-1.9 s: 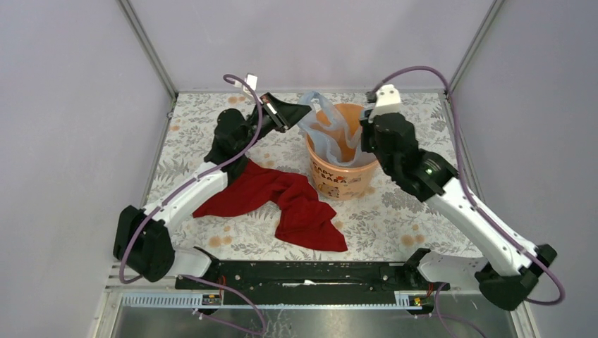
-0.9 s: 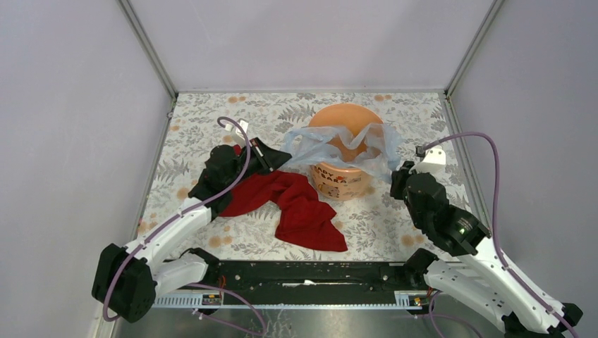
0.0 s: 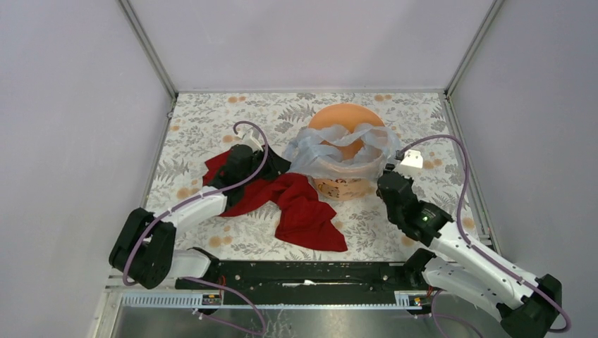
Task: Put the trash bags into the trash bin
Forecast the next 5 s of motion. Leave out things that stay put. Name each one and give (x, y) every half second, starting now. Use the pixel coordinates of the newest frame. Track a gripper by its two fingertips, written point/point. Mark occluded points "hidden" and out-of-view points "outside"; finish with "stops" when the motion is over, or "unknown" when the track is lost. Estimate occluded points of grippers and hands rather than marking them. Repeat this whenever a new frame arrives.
pale blue trash bag: (342, 153) (335, 152) (335, 152) (335, 151) (335, 141) (339, 132) (338, 135) (338, 135) (339, 135) (340, 137) (342, 140)
robot's left gripper: (289, 165)/(292, 164) (260, 149)/(281, 146) (280, 130)/(297, 131) (292, 128)/(300, 128) (291, 112)/(291, 112) (287, 108)/(287, 108) (276, 117)/(285, 110) (276, 128)/(285, 119) (285, 121)/(285, 121) (281, 117)/(281, 117) (290, 152)/(290, 152)
robot's right gripper: (384, 176)/(391, 177) (381, 153)/(410, 155) (373, 132)/(400, 127) (379, 125)/(395, 121) (390, 110)/(390, 110) (388, 106)/(388, 106) (385, 106)/(385, 106) (384, 106)/(384, 106) (383, 104)/(383, 104) (386, 98)/(386, 98) (388, 121)/(390, 121)

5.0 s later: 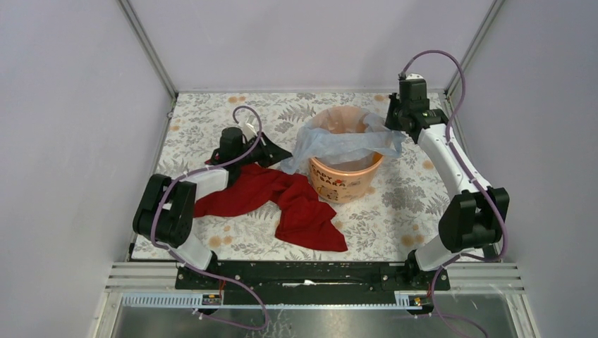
pale blue trash bag: (343, 140) (343, 141) (344, 142) (347, 145) (348, 148) (357, 147) stops
orange trash bin: (345, 154) (344, 155) (342, 156) (344, 156) (347, 157) (357, 154) stops
robot's left gripper: (292, 155)/(292, 155) (293, 163)/(298, 156) (294, 172)/(299, 166) (306, 181)/(306, 181) (305, 182)/(305, 182) (320, 174)/(320, 174) stops
robot's right gripper: (389, 121)/(392, 122) (394, 126)/(423, 133) (396, 153)/(414, 161) (403, 171)/(403, 171) (404, 183)/(404, 183) (391, 186)/(397, 190) (419, 145)/(437, 156) (406, 156)/(421, 166) (399, 164)/(402, 167) (392, 180)/(392, 180) (412, 158)/(427, 170)

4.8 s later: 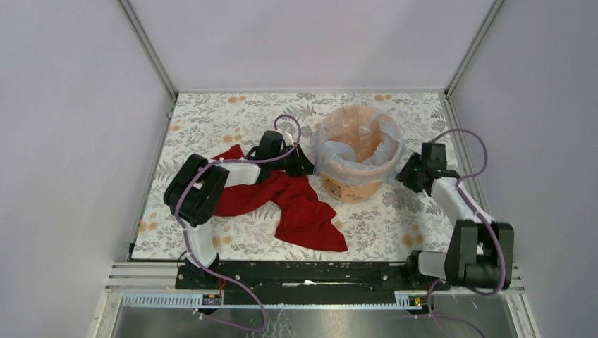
robot's right gripper: (397, 177)/(405, 183) (402, 159)/(417, 169) (393, 171)/(393, 171) (396, 173)/(403, 180) (388, 118)/(407, 123) (364, 141)/(382, 142) (350, 146)/(369, 145) (336, 156)/(359, 156) (342, 144)/(367, 144) (346, 152)/(372, 152) (348, 162)/(373, 161)

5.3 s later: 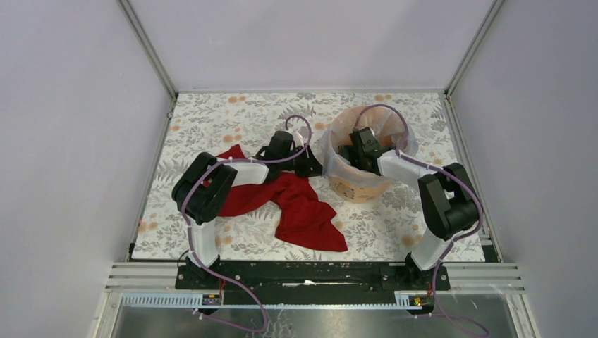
pale blue trash bag: (368, 148) (369, 147) (367, 148) (368, 147) (369, 147) (366, 148) (371, 153) (389, 163) (414, 171) (425, 178) (432, 189)
orange trash bin: (368, 152) (369, 151) (368, 152) (368, 152) (369, 152) (368, 152) (374, 158) (392, 168) (416, 175) (427, 182) (434, 193)
robot's left gripper: (327, 172)/(327, 172) (327, 172)/(327, 172) (327, 172)/(327, 172) (328, 173)/(328, 173) (327, 174)/(328, 173) (311, 166)/(319, 163) (312, 145)/(322, 136) (351, 165)/(358, 155) (373, 178)/(380, 169) (377, 141)/(382, 131) (400, 178)/(408, 168)
robot's right gripper: (343, 173)/(367, 173) (344, 161)/(369, 161) (359, 150)/(384, 150) (351, 156)/(375, 156) (348, 172)/(370, 171) (350, 148)/(377, 147) (358, 128)/(388, 128) (363, 123)/(393, 124) (365, 123)/(395, 124) stops

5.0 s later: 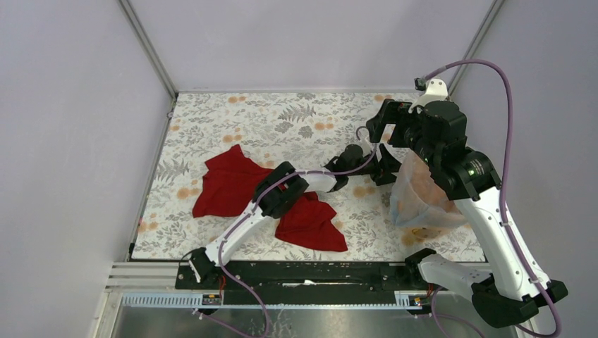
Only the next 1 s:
pale blue trash bag: (432, 190) (439, 200) (440, 201)
robot's left gripper: (400, 178)/(408, 168) (397, 189)/(407, 180) (330, 103)/(349, 101)

